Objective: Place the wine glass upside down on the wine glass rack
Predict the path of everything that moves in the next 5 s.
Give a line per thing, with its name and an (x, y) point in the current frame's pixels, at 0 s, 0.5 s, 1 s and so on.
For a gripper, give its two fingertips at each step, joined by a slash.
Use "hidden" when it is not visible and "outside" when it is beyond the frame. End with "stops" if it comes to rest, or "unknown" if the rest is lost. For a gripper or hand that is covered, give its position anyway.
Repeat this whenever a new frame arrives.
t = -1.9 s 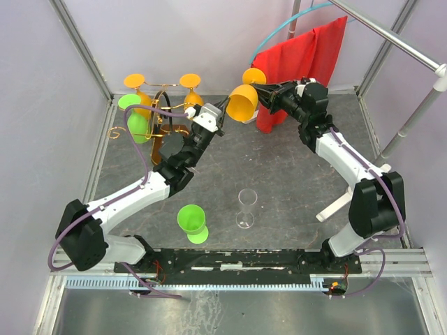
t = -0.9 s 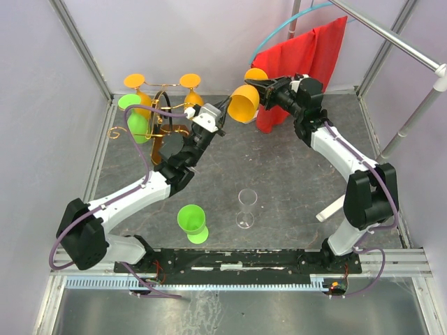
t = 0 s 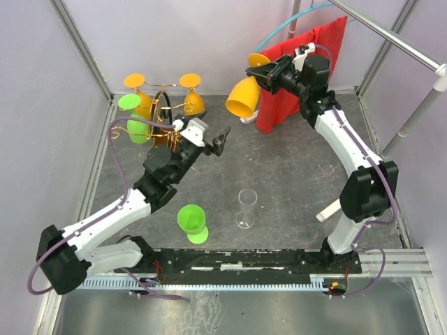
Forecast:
orange plastic wine glass: (247, 89) (260, 112) (249, 141) (225, 136) (208, 132) (196, 131) (191, 131) (187, 129) (188, 125) (192, 122) (196, 123)
robot's left gripper: (207, 111)/(230, 126) (187, 91)/(213, 100) (159, 65)/(185, 65) (155, 70)/(181, 69) (151, 75)/(176, 73) (148, 77)/(174, 76) (144, 79)/(170, 76) stops
robot's right gripper: (246, 72)/(247, 73) (257, 90)/(259, 90) (239, 122)/(241, 121) (214, 120)/(216, 119) (196, 119)/(197, 118) (186, 119)/(187, 118) (181, 119)/(182, 118) (178, 116)/(179, 114) (181, 111)/(182, 110) (182, 107)/(184, 106) (187, 103)/(189, 102)

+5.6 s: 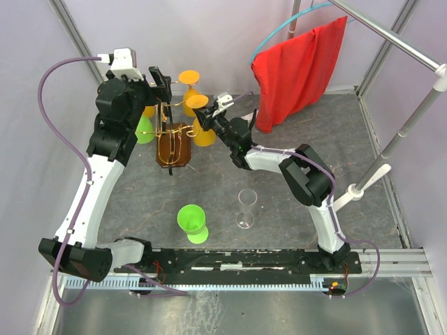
robot's left gripper: (142, 79)/(168, 77) (143, 83)/(169, 81) (144, 87)/(170, 85) (144, 87)/(170, 85) (143, 83)/(169, 81) (162, 90)/(187, 94) (207, 121)/(228, 136) (221, 162)/(239, 182) (228, 169)/(246, 189) (235, 174)/(246, 187) (243, 184)/(245, 186)
robot's right gripper: (195, 107)/(196, 106) (190, 110)/(192, 109) (189, 114)/(190, 113) (192, 125)/(198, 120) (204, 121)/(216, 114) (242, 111)/(262, 107) (281, 131)/(304, 130) (279, 135)/(302, 135) (280, 136)/(303, 135) (282, 135)/(305, 134) (284, 135)/(307, 134)

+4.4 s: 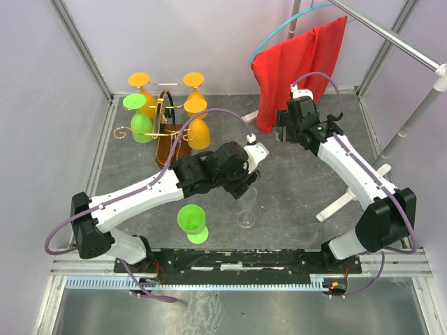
clear wine glass: (247, 207) (247, 202) (257, 172) (246, 130) (248, 109) (254, 105) (256, 104) (258, 101) (258, 95) (266, 119) (232, 143)
robot's left gripper: (235, 173)/(247, 187) (243, 183)/(245, 186) (252, 166)/(252, 166) (233, 115)/(233, 115) (233, 113)/(233, 113) (235, 110)/(235, 110) (241, 111)/(241, 111) (240, 109)/(241, 109) (220, 108)/(246, 122) (164, 83)/(197, 86) (169, 79)/(198, 83)
robot's right gripper: (282, 135)/(305, 134) (284, 135)/(307, 134) (288, 129)/(313, 130) (307, 102)/(321, 120) (289, 96)/(289, 116) (273, 91)/(269, 111) (264, 84)/(261, 97) (259, 92)/(259, 92) (262, 74)/(262, 74) (260, 112)/(260, 112) (222, 135)/(222, 135)

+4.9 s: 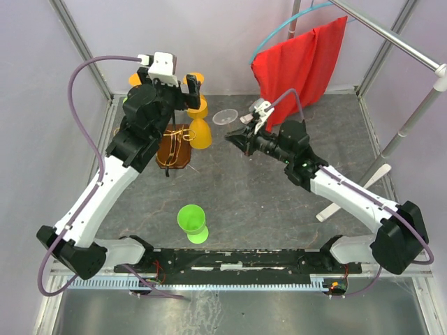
clear wine glass: (235, 142) (205, 155) (191, 157) (189, 151) (193, 148) (196, 149) (196, 150) (195, 151) (194, 150) stops
robot's left gripper: (168, 77)/(197, 81) (156, 79)/(184, 82) (148, 80)/(176, 81) (143, 79)/(171, 80) (141, 79)/(169, 80) (143, 80)/(170, 81) (142, 83)/(170, 84) (142, 85)/(170, 86) (141, 86)/(169, 87) (138, 89)/(166, 89) (134, 96)/(163, 97)
robot's right gripper: (227, 134)/(227, 134) (199, 148)/(199, 148) (187, 152)/(187, 152) (183, 143)/(183, 143) (189, 140)/(189, 140) (194, 143)/(194, 143) (195, 146)/(195, 146) (195, 149)/(195, 149) (188, 157)/(195, 149) (207, 161)/(219, 150) (218, 171)/(230, 159)

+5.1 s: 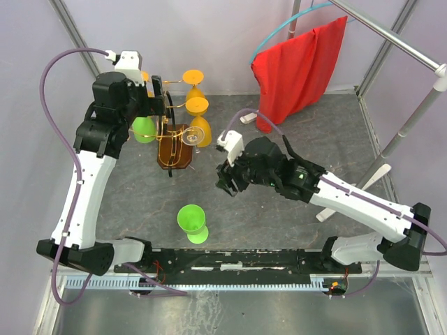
green plastic wine glass: (193, 223) (193, 223) (193, 223) (212, 202) (246, 165) (255, 133) (218, 111) (191, 96) (186, 95) (181, 95) (179, 95)
robot's left gripper: (134, 96)/(162, 97) (138, 102)/(165, 101) (136, 108)/(164, 107) (135, 108)/(163, 106) (143, 104)/(167, 95) (161, 88)/(169, 65) (171, 90)/(164, 64) (173, 89)/(165, 63) (175, 92)/(168, 69) (174, 96)/(167, 73) (177, 98)/(171, 80)
robot's right gripper: (216, 185)/(226, 171) (204, 210)/(212, 195) (197, 214)/(204, 200) (201, 211)/(201, 211) (246, 179)/(246, 179) (273, 107)/(273, 107) (212, 99)/(212, 99) (204, 89)/(204, 89) (196, 91)/(196, 91) (194, 90)/(194, 90) (191, 89)/(191, 89)

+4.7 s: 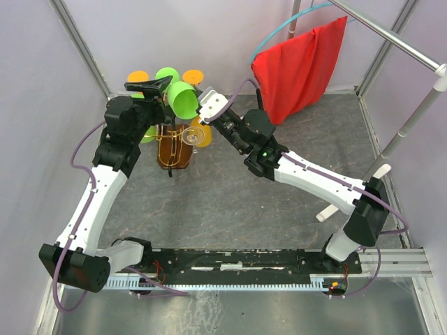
green plastic wine glass: (179, 94) (179, 95) (180, 97) (180, 100) (181, 99) (178, 104) (163, 123) (149, 142) (140, 158) (142, 167) (143, 171)
robot's left gripper: (178, 101)/(171, 77) (174, 93)/(170, 82) (173, 93)/(170, 83) (175, 92)/(171, 82) (175, 88)/(174, 85) (179, 76)/(179, 74) (156, 62)/(157, 61) (132, 94)/(134, 94) (140, 137)/(142, 137) (134, 143)/(136, 143) (132, 151)/(134, 150)
robot's right gripper: (193, 87)/(193, 87) (191, 89)/(191, 89) (192, 90)/(192, 90) (191, 94)/(191, 94) (192, 94)/(192, 94) (197, 104)/(201, 99) (209, 119)/(224, 103) (216, 120)/(231, 104) stops

